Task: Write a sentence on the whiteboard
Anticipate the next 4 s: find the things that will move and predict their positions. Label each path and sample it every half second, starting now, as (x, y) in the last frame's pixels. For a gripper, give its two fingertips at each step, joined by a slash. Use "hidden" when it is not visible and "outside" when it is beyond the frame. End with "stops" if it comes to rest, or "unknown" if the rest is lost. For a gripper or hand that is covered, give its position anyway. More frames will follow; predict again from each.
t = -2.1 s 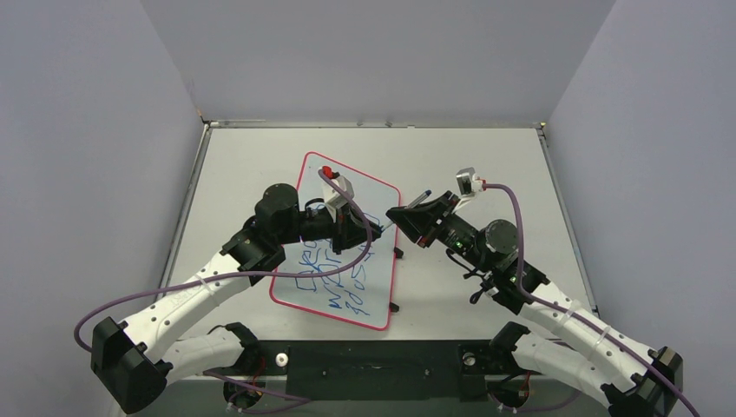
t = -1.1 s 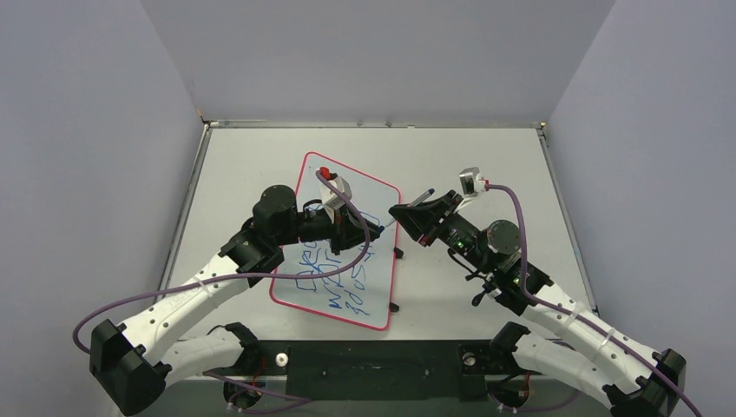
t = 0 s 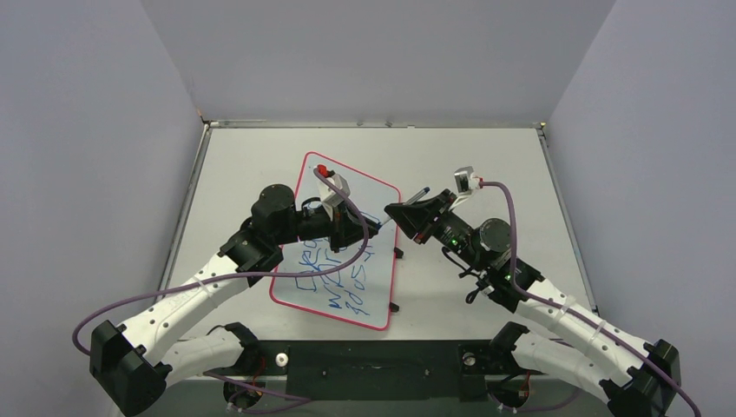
whiteboard marker: (404, 207) (400, 207) (389, 205) (385, 204) (385, 204) (410, 218) (436, 252) stops
blue marker cap: (376, 227) (375, 226) (371, 224) (369, 224) (373, 226) (402, 241) (434, 269) stops
robot's left gripper: (377, 225)/(378, 228) (376, 225)/(377, 229) (373, 223)/(374, 226) (368, 217)/(370, 219) (368, 220)/(371, 223) (346, 181)/(364, 194) (301, 195)/(323, 205) (283, 204)/(307, 212) (270, 215)/(294, 222)
robot's right gripper: (386, 207)/(388, 206) (384, 209)/(386, 208) (368, 210)/(370, 209) (363, 205)/(366, 205) (365, 210)/(368, 210) (406, 218)/(410, 219) (435, 256)/(439, 257) (427, 253)/(458, 256) (437, 209)/(474, 215)

